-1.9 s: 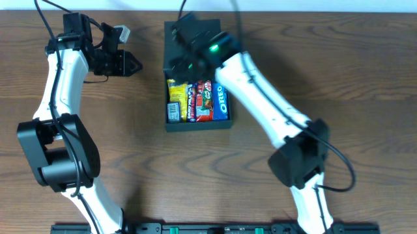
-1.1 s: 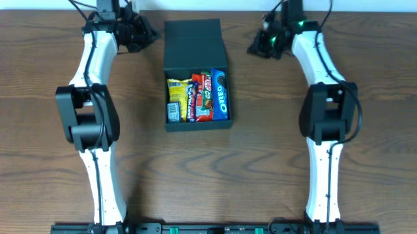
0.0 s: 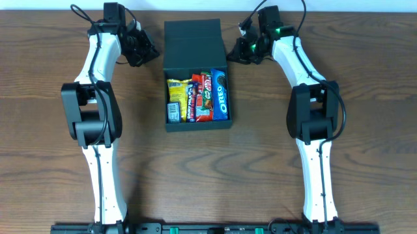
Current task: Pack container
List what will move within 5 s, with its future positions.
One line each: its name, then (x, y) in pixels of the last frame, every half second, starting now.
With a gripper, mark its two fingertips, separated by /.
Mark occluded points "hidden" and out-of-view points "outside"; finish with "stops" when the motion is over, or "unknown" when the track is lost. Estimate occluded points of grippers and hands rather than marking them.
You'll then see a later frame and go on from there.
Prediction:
dark green box with hinged lid: (197, 76) (197, 76) (196, 72) (195, 64) (195, 64) (196, 72) (196, 83) (197, 96) stops
robot's left gripper: (158, 52)/(158, 52) (163, 56)/(164, 56) (167, 46)/(167, 46) (165, 24)/(166, 24) (169, 22)/(169, 22) (171, 32)/(171, 32) (160, 53)/(161, 53) (153, 49)/(153, 50) (141, 17)/(163, 37) outside/(130, 25) (113, 68)/(145, 96)
robot's right gripper: (228, 57)/(228, 57) (224, 58)/(224, 58) (218, 47)/(218, 47) (218, 32)/(218, 32) (218, 22)/(218, 22) (221, 42)/(221, 42) (226, 56)/(226, 56) (229, 56)/(229, 56) (215, 32)/(236, 9) (218, 28)/outside (267, 112)/(301, 81)

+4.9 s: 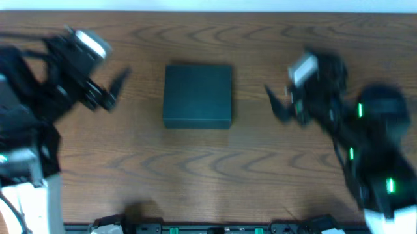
robot's left gripper: (93, 43)/(131, 73) (123, 87)/(152, 112) (126, 89)/(154, 115) (93, 103)/(129, 123) (76, 145)/(111, 135) (86, 156)/(115, 143) (83, 155)/(113, 141) stops
robot's right gripper: (265, 89)/(301, 54) (262, 136)/(292, 112) (260, 143)/(288, 121) (259, 144)/(285, 123) (259, 144)/(285, 123) (259, 144)/(285, 123) (259, 144)/(285, 123) (259, 144)/(285, 123) (266, 151)/(296, 128) (264, 169)/(294, 154) (266, 167)/(296, 154)

